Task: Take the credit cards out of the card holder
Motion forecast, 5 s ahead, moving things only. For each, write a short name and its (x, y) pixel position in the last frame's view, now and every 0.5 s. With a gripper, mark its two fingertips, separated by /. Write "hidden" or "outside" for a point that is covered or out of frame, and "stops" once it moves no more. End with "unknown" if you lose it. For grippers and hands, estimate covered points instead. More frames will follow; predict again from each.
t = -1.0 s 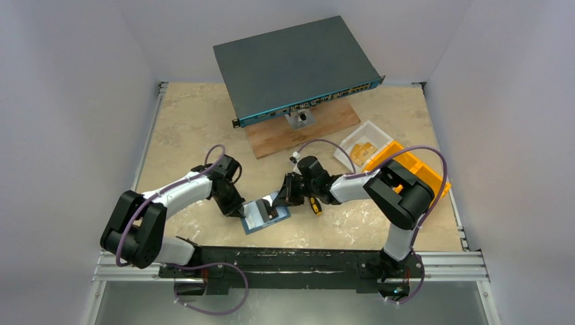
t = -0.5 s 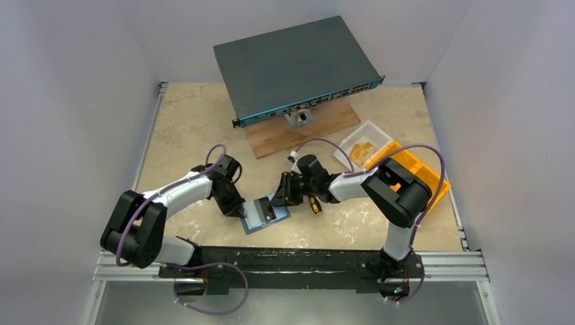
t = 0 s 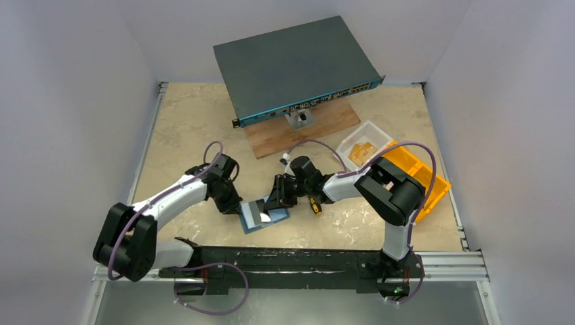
black credit card: (263, 210) (262, 211) (261, 212) (262, 211) (268, 206) (275, 201) hidden hidden hidden hidden (416, 197)
robot's left gripper: (240, 212)/(241, 211) (245, 204)/(246, 204) (247, 214)/(247, 214) (247, 214)/(247, 214) (246, 214)/(247, 214) (247, 207)/(249, 206) (240, 196)/(258, 191) (246, 197)/(264, 194) stops
robot's right gripper: (264, 207)/(268, 208) (264, 208)/(268, 208) (263, 208)/(267, 209) (261, 211)/(262, 211) (272, 204)/(273, 204) (277, 200)/(277, 200) (289, 191)/(290, 191) (328, 171)/(329, 171) (379, 173)/(380, 173) (408, 177)/(409, 178) (419, 186)/(420, 187)

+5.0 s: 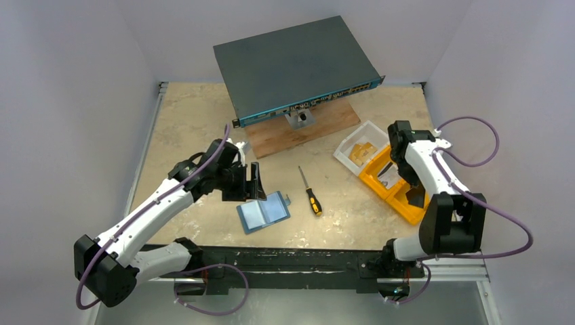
robot's left gripper: (247, 199)/(266, 197) (246, 199)/(266, 197) (234, 209)/(255, 202) (233, 223)/(250, 215) (236, 223)/(250, 216) (240, 222)/(253, 214) (243, 217)/(253, 210) (254, 203)/(264, 197) (262, 207)/(275, 199) (261, 207)/(276, 198) (254, 195)/(274, 187)
robot's right gripper: (419, 186)/(420, 186) (415, 186)/(424, 193) (389, 159)/(409, 173) (305, 181)/(326, 181) (282, 202)/(300, 196) (286, 200)/(290, 199) (286, 199)/(288, 199) (282, 202)/(283, 202) (279, 206)/(280, 206) (276, 199)/(281, 199) (274, 190)/(285, 190)

